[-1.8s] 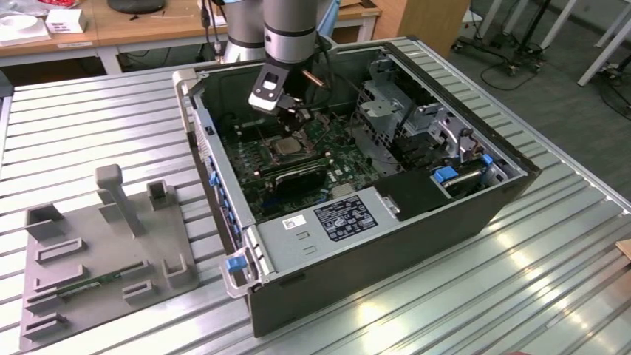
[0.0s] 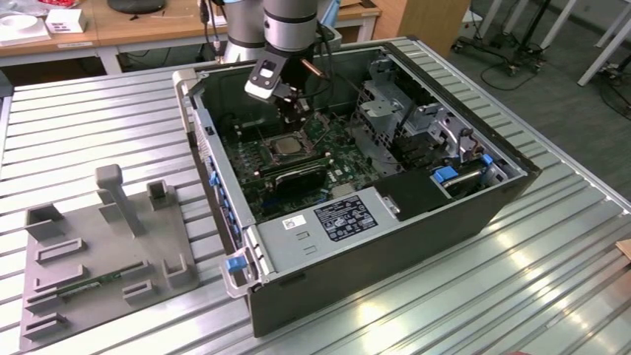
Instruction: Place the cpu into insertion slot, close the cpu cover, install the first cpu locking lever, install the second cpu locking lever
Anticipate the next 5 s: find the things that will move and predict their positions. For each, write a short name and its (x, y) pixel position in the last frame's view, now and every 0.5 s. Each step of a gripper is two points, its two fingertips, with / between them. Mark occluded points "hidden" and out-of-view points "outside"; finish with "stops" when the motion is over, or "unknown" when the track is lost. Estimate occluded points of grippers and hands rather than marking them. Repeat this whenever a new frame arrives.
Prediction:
gripper: (289, 129)/(289, 128) (289, 128)/(289, 128) (289, 128)/(289, 128) (291, 127)/(290, 127) (295, 126)/(295, 126) (300, 125)/(300, 125) (305, 124)/(304, 124) (308, 123)/(308, 123) stops

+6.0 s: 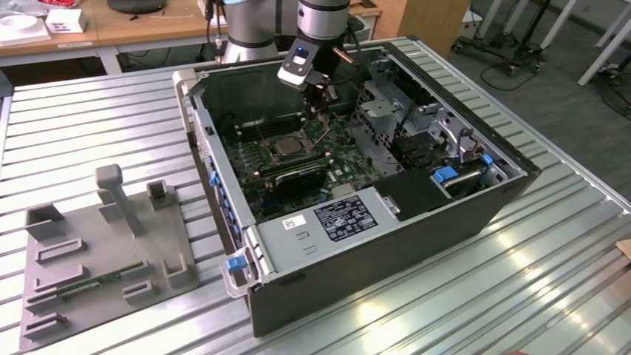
gripper: (313, 118)/(313, 118) (313, 118)/(313, 118) (313, 117)/(313, 117) (313, 117)/(313, 117) (315, 116)/(314, 116) (316, 116)/(316, 116) (318, 115)/(318, 115) (320, 115)/(320, 115) (321, 115)/(321, 115) stops

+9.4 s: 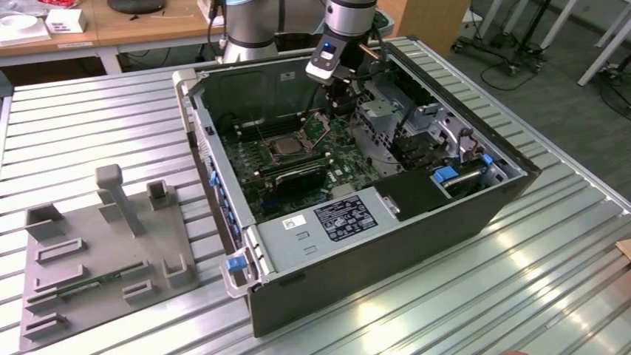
metal CPU socket cover: (314, 130) (314, 130) (314, 130) (314, 130) (314, 130) (314, 130) (313, 129) (309, 129) (305, 128) (296, 135) (287, 147)
gripper: (333, 113)/(333, 113) (334, 113)/(334, 113) (334, 114)/(334, 114) (334, 115)/(334, 115) (334, 117)/(334, 116) (333, 117)/(333, 117) (330, 118)/(330, 118) (325, 120)/(325, 120) (319, 121)/(319, 121) (313, 123)/(313, 123) (306, 125)/(306, 125)

